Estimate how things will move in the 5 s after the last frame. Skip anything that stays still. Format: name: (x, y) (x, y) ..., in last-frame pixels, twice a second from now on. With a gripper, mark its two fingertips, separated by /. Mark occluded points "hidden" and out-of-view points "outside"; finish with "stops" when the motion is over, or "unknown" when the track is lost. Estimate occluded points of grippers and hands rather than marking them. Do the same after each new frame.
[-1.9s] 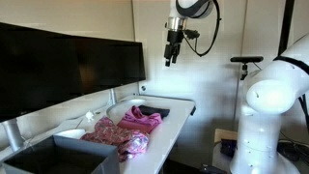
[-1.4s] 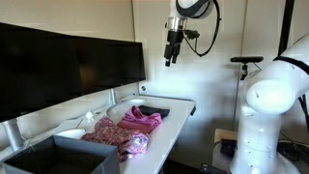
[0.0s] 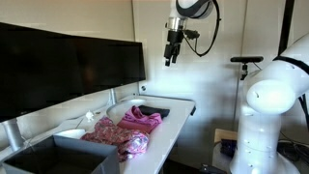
gripper: (174, 63)/(167, 66) (170, 64)/(167, 67) (161, 70)/(160, 73) (154, 76)/(151, 79) (148, 82)/(141, 87) (149, 87)/(140, 92) (148, 88)/(139, 93) (148, 93)/(139, 99) (147, 102)/(139, 108) (147, 110)/(139, 118) (151, 117)/(144, 125)

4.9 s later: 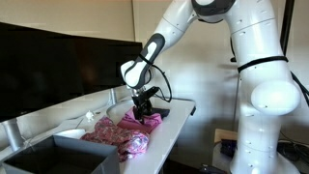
pink cloth: (140, 121) (140, 122) (144, 123) (146, 124) (148, 125) (136, 123) (123, 118) (119, 114) (114, 108) (109, 102) (99, 101)
gripper: (151, 116)/(143, 124) (153, 121)/(147, 130) (159, 126)/(154, 134) (164, 130)/(161, 135) (164, 132)/(163, 134) (146, 128)/(145, 128) (130, 120)/(130, 120) (126, 114)/(125, 114) (123, 107)/(123, 107) (121, 98)/(121, 98) (110, 90)/(110, 90)

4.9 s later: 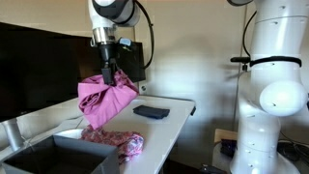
pink cloth: (106, 98) (79, 111) (53, 125) (29, 139) (43, 151) (56, 163) (67, 171) (71, 169) (74, 167) stops
grey fabric box: (62, 163) (58, 164) (53, 164) (49, 164) (52, 165) (55, 165) (57, 165) (59, 165) stops
gripper: (116, 90)/(115, 91) (78, 97)/(77, 97) (36, 121)/(34, 121) (19, 136)/(18, 136) (6, 167)/(4, 168) outside outside (91, 168)/outside (85, 152)/(52, 169) (78, 135)/(43, 149) (94, 124)/(65, 135)

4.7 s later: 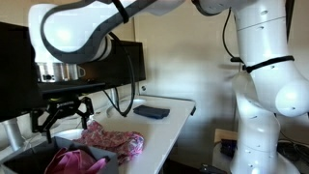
floral patterned cloth: (111, 143) (111, 143) (111, 143) (111, 143) (111, 143) (111, 143) (111, 143) (111, 143) (109, 143) (105, 145) (102, 146)
gripper: (84, 129)/(51, 142) (101, 120)/(75, 129) (110, 118)/(87, 125) (118, 121)/(99, 130) (121, 128)/(104, 138) (121, 128)/(104, 138) (123, 129)/(107, 139) (125, 133)/(109, 144) (125, 142)/(109, 153) (116, 148)/(105, 156) (108, 155)/(103, 157)

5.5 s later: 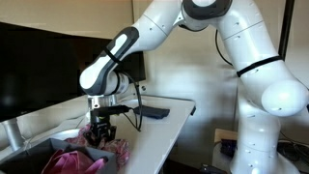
floral patterned cloth: (99, 146) (98, 136) (96, 126) (93, 114) (85, 100) (76, 87) (63, 85) (49, 82) (42, 90) (44, 105) (52, 123)
gripper: (105, 152)/(100, 154) (100, 139)/(95, 141) (100, 122)/(95, 124) (98, 101)/(93, 102) (93, 82)/(87, 83) (83, 65)/(76, 66) (71, 51)/(63, 51) (58, 50)/(49, 50) (47, 56)/(36, 57) (50, 70)/(40, 70) (64, 95)/(56, 96)

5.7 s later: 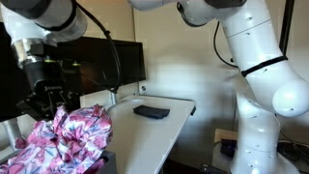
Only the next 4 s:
floral patterned cloth: (63, 146) (59, 159) (59, 164) (57, 166) (54, 166) (51, 165) stops
grey fabric box: (57, 165) (57, 165) (57, 165) (56, 165) (54, 165) (52, 165) stops
gripper: (69, 131)/(62, 134) (70, 155)/(63, 159) (72, 169)/(66, 172) outside (72, 168)/outside (74, 163)/outside (67, 153)/outside (59, 139)/(24, 163) (48, 140)/(9, 166)

